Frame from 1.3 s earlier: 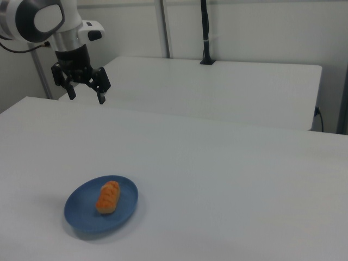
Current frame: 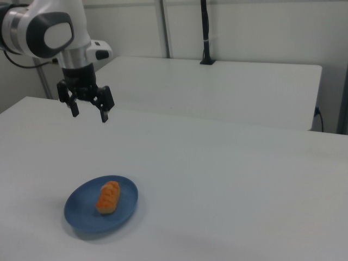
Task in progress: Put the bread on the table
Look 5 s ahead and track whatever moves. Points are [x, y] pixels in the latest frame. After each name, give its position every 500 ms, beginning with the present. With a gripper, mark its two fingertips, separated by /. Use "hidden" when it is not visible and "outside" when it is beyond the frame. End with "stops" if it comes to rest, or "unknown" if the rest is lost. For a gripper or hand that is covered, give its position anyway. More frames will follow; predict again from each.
bread roll: [108, 197] [108, 197] [108, 197] [108, 197] [107, 196] [104, 193] [105, 186] [118, 163] [131, 139] [139, 132] [144, 137]
gripper: [105, 121]/[79, 117] [104, 156]/[77, 151] [110, 185]/[82, 182] [118, 195]/[90, 195] [120, 204]/[99, 205] [112, 207]/[102, 208] [109, 190]/[98, 191] [119, 148]/[108, 149] [136, 134]/[127, 134] [144, 140]/[136, 139] [149, 147]/[141, 146]

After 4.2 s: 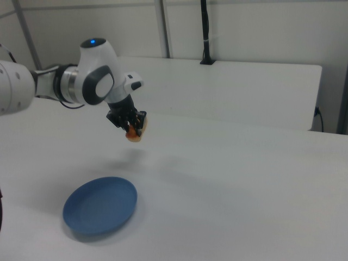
bread roll: [136, 129] [141, 134] [146, 140] stops
gripper: [140, 135]/[132, 135] [147, 145]/[139, 144] [151, 148]/[139, 146] [156, 139]/[136, 137] [140, 121]/[118, 117] [98, 111]/[80, 103] [69, 113]/[51, 105] [85, 108]/[61, 103] [98, 107]/[73, 104] stops

